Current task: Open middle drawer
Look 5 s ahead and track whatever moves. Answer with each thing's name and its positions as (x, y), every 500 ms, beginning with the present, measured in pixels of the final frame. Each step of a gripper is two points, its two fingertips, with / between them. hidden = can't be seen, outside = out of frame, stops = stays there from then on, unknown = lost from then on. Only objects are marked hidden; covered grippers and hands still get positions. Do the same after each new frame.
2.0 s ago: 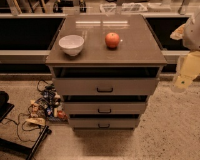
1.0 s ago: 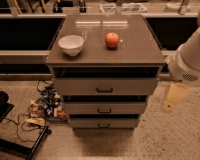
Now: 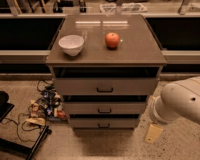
robot gripper with yellow fingers: (148, 142)/(152, 98) (146, 141)/(148, 99) (140, 138)/(140, 100) (135, 137)/(134, 102) (130, 136)/(129, 104) (128, 134)/(128, 104) (127, 132)/(127, 102) (129, 129)/(128, 100) (128, 124)/(129, 102) (128, 117)/(129, 106) (128, 112)/(128, 109)

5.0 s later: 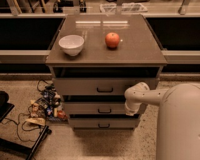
robot gripper with yellow fingers: (128, 112)/(128, 109) (129, 118)/(129, 106) (129, 124)/(129, 103) (129, 128)/(129, 100) (128, 128)/(128, 100) (128, 126)/(128, 101) (128, 120)/(128, 104) (129, 115)/(128, 108) stops

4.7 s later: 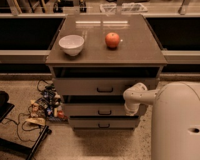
robot gripper with yellow fingers: (129, 114)/(128, 108) (129, 114)/(128, 109) (129, 114)/(128, 109) (129, 114)/(128, 109) (129, 114)/(128, 109) (129, 114)/(128, 109) (129, 119)/(128, 106) (129, 126)/(129, 101) (129, 127)/(128, 99) (128, 126)/(128, 99) (128, 126)/(128, 105)

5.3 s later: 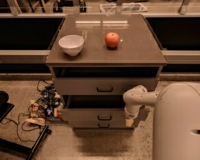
grey drawer with black handle: (104, 109) (104, 112) (104, 115) (104, 116) (105, 118) stops
robot gripper with yellow fingers: (128, 126)/(128, 110) (130, 125)/(130, 117) (132, 128)/(131, 123) (132, 129)/(131, 124) (133, 133)/(132, 128) (134, 135)/(133, 130) (135, 136)/(134, 131) (134, 139)/(134, 127) (132, 143)/(133, 122) (131, 148)/(134, 116) (131, 151)/(134, 120)

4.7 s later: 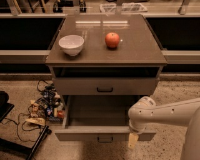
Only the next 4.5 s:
grey drawer with black handle: (105, 120) (105, 120) (105, 121) (105, 123) (105, 126) (105, 129) stops
robot gripper with yellow fingers: (131, 148)/(134, 116) (131, 153)/(135, 121) (132, 153)/(134, 128) (132, 151)/(133, 136) (133, 153)/(134, 144) (134, 155)/(134, 150) (134, 156)/(134, 151) (135, 158)/(134, 152) (135, 159)/(135, 154) (135, 159)/(135, 155)

